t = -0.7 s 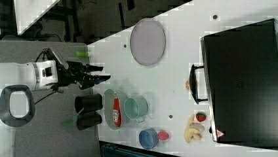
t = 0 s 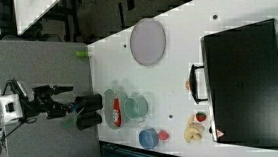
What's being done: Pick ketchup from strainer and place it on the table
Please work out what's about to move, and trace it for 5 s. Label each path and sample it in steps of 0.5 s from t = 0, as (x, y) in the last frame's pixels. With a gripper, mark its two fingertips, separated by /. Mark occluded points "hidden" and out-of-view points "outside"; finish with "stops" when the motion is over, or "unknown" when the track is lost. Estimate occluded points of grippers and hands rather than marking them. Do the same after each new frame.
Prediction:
red ketchup bottle: (116, 112) (116, 112) (116, 112) (116, 112) (116, 112) (116, 112) (114, 113) (104, 112) (90, 107) (75, 102) (95, 96)
black robot gripper: (73, 88)/(80, 105) (73, 100)/(81, 106) (80, 108)/(87, 110) (91, 113)/(98, 113) (101, 112)/(108, 113) (111, 111)/(117, 112) (112, 113)/(118, 114) (102, 113)/(109, 114) (88, 107)/(95, 109) (73, 102)/(80, 104) (93, 95)/(100, 99)

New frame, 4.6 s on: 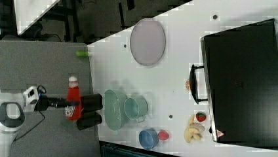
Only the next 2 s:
red ketchup bottle: (73, 101) (98, 95) (123, 88) (147, 82) (161, 90)
black robot gripper: (72, 101)/(79, 104) (96, 94)/(103, 98) (121, 87)/(128, 93) (145, 80)/(152, 87) (157, 88)/(164, 95)

